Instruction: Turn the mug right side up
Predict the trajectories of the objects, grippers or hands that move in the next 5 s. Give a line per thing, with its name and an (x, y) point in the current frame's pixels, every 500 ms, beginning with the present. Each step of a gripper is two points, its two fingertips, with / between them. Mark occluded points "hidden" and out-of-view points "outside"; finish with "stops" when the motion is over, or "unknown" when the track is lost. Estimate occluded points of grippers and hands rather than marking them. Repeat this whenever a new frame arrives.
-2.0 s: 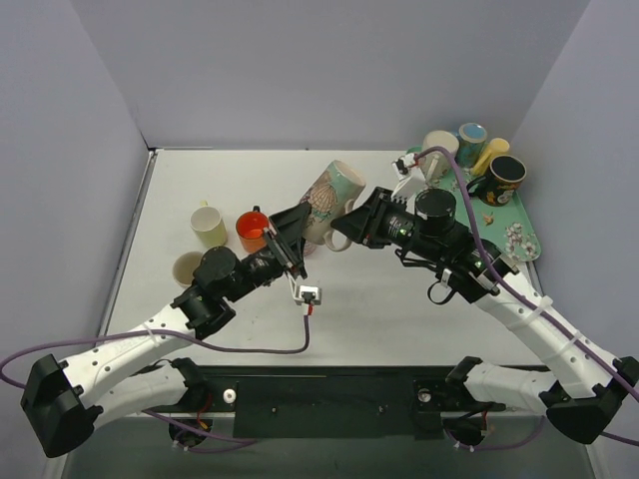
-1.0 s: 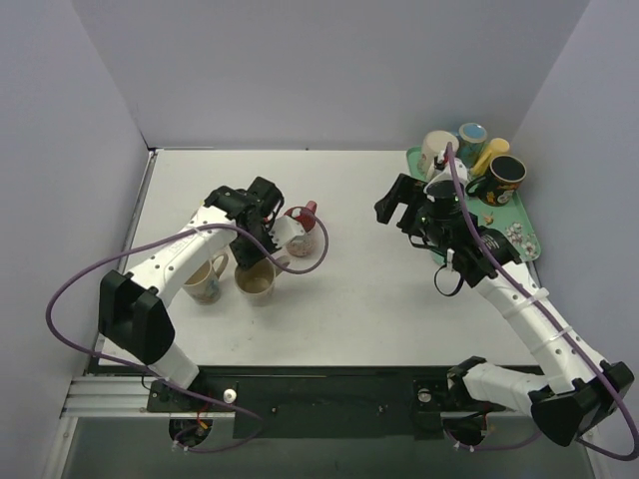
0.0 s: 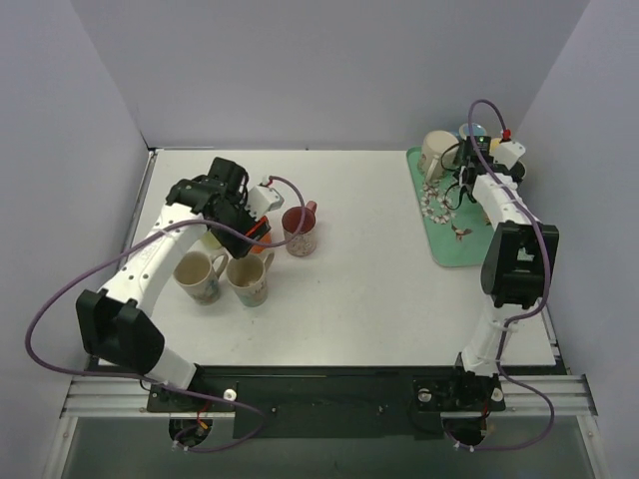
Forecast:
black patterned mug with red interior: (501, 181) (501, 181) (499, 185) (493, 195) (448, 176) (380, 190) (342, 210) (328, 212) (319, 210) (307, 237) (296, 285)
robot's left gripper: (230, 236)/(245, 255) (223, 227)/(242, 246) (224, 222)/(243, 241) (227, 221)/(245, 242) (254, 202)/(269, 235) (294, 228)/(296, 254) (303, 213)/(308, 229) (292, 216)/(294, 233) (297, 211)/(297, 228) (289, 209)/(289, 209) (301, 259)/(301, 259)
robot's right gripper: (471, 182)/(494, 201) (475, 178)/(490, 196) (486, 193)/(496, 204) (483, 203)/(486, 206) (448, 191)/(452, 194) (382, 208)/(386, 211) (343, 235)/(347, 236) (341, 231)/(346, 231) (326, 237)/(330, 237) (320, 233)/(325, 236) (357, 212)/(383, 220)

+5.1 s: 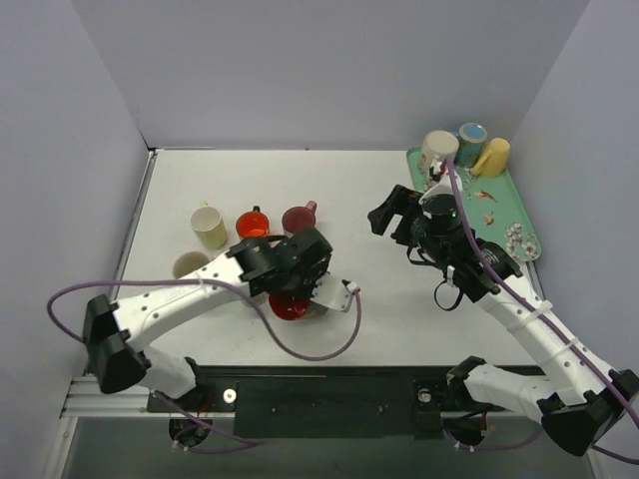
black patterned mug with red interior: (293, 297) (296, 291) (291, 282) stops
cream mug with green interior: (437, 155) (437, 155) (437, 155) (437, 155) hidden hidden (391, 196) (386, 209) (384, 211) (383, 216) (385, 223)
robot's left gripper: (298, 274)/(298, 274) (288, 272)/(288, 272) (280, 262)/(281, 266) (282, 222)/(290, 242) (267, 214)/(278, 234) (266, 212)/(277, 232) (252, 203)/(260, 233) (329, 242)/(331, 268) (347, 225)/(364, 258) (351, 215)/(366, 246) (367, 208)/(377, 234)
robot's right gripper: (371, 214)/(401, 222) (429, 204)/(459, 221) (439, 187)/(465, 202) (430, 166)/(452, 177) (436, 177)/(440, 179) (437, 170)/(442, 173) (405, 174)/(409, 178) (384, 189)/(386, 192) (384, 190)/(386, 193) (386, 197)/(387, 200) (387, 205)/(387, 208)

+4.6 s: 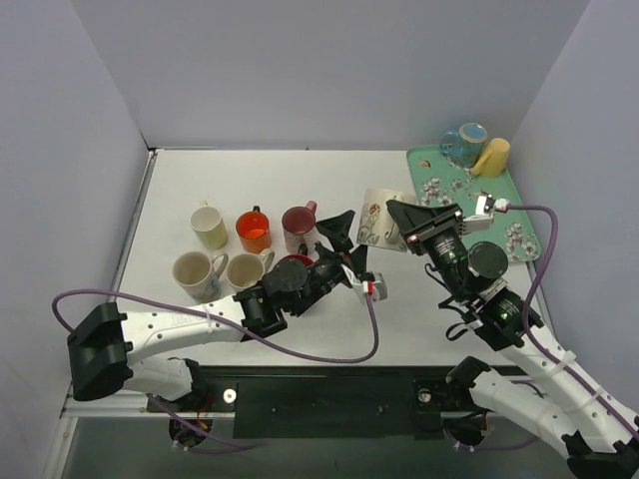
cream mug with green interior: (385, 220) (385, 224) (379, 229) (354, 232) (343, 240) stops
robot's left gripper: (354, 212)/(367, 242) (369, 213)/(375, 229) (368, 217)/(368, 218) (342, 216)/(342, 218) (338, 227)/(338, 229) (334, 214)/(341, 235) (342, 183)/(355, 210) (245, 141)/(272, 160) (234, 146)/(265, 162) (219, 122)/(252, 136) (216, 117)/(250, 131)
robot's right gripper: (389, 201)/(390, 204) (388, 203)/(389, 206) (390, 197)/(396, 208) (436, 186)/(460, 209) (453, 200)/(477, 223) (448, 213)/(473, 235) (479, 185)/(507, 206) (483, 153)/(510, 171) (477, 154)/(495, 167) (485, 161)/(491, 168) (484, 157)/(488, 165)

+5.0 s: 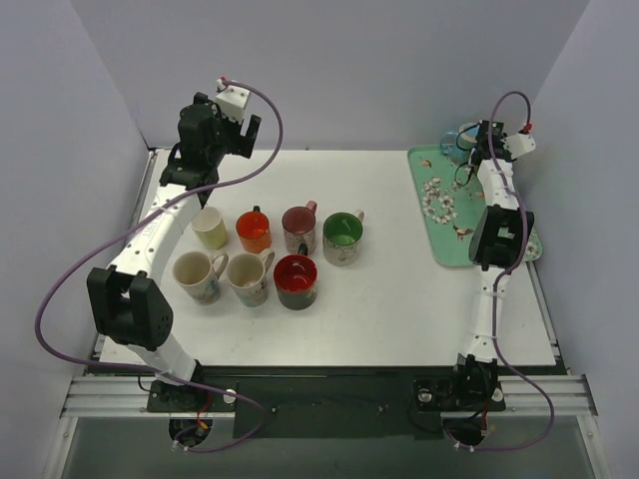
yellow mug: hidden (492, 158) (492, 161) (492, 162) (492, 162) (492, 162) (493, 163) (487, 164) (485, 170) stops
robot's left gripper: (216, 117)/(250, 131) (215, 116)/(248, 130) (212, 111)/(245, 127) (222, 99)/(254, 117) (221, 95)/(252, 115) (231, 100)/(261, 121) (235, 103)/(265, 126) (235, 102)/(265, 125) stops
robot's right gripper: (484, 158)/(488, 166) (488, 174)/(503, 195) (481, 171)/(509, 181) (493, 171)/(516, 179) (501, 176)/(503, 177) (494, 183)/(498, 185) (506, 135)/(517, 157) (499, 140)/(506, 160) (493, 161)/(510, 176) (478, 192)/(506, 192) (486, 192)/(505, 189)

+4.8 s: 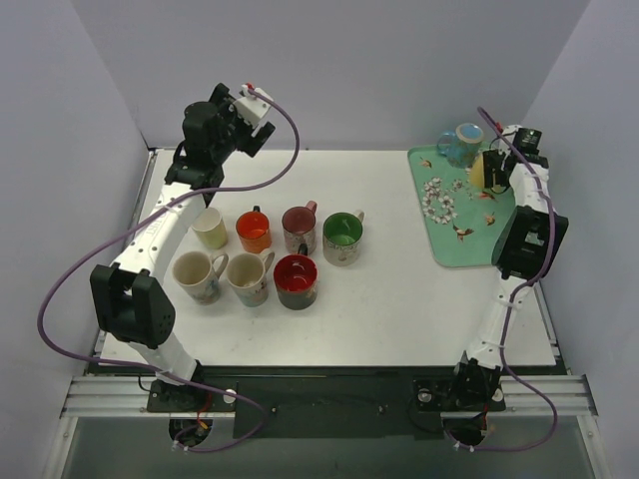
yellow mug: (484, 171) (482, 170) (480, 173) (482, 171) (442, 163) (400, 165) (375, 183) (360, 203) (360, 230) (359, 261) (351, 279)
robot's left gripper: (232, 102)/(261, 126) (234, 97)/(262, 121) (238, 100)/(266, 126) (264, 128)/(286, 157) (309, 137)/(326, 170) (342, 156)/(356, 188) (343, 155)/(357, 184) (354, 184)/(354, 185) (345, 218)/(345, 222) (347, 253)/(349, 256) (334, 272)/(336, 275)
robot's right gripper: (489, 185)/(514, 181) (488, 188)/(498, 186) (488, 183)/(493, 183) (486, 187)/(490, 189) (452, 175)/(456, 178) (395, 188)/(398, 190) (379, 204)/(383, 206) (368, 221)/(372, 222) (435, 192)/(465, 213) (442, 209)/(476, 229) (447, 223)/(484, 242)

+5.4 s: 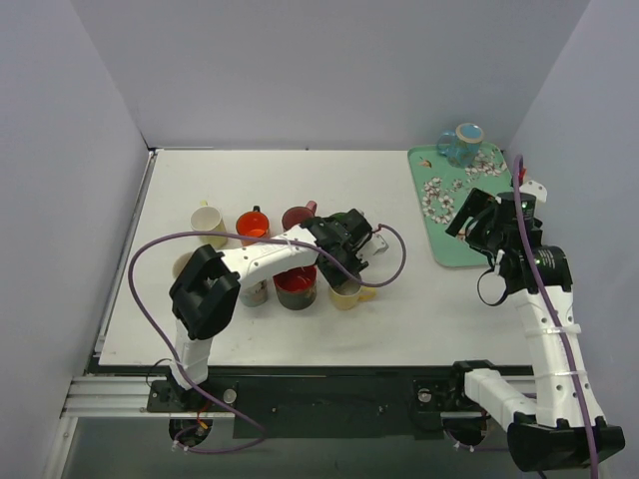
blue mug: (462, 145) (462, 145) (462, 145) (462, 145) (463, 145) (466, 145) (465, 145) (465, 145) (465, 147) (468, 161) (485, 185)
robot's left gripper: (333, 278)/(338, 287) (329, 235)/(339, 251) (280, 185)/(300, 204) (250, 179)/(271, 191) (245, 179)/(267, 190) (249, 184)/(269, 195) stops
robot's right gripper: (454, 223)/(493, 243) (469, 178)/(504, 200) (453, 129)/(467, 154) (439, 135)/(439, 137) (458, 139)/(458, 143) (495, 140)/(500, 158) (479, 119)/(489, 144) (487, 139)/(492, 161) (481, 139)/(483, 154) (485, 155)/(488, 163) (509, 182)/(520, 198)

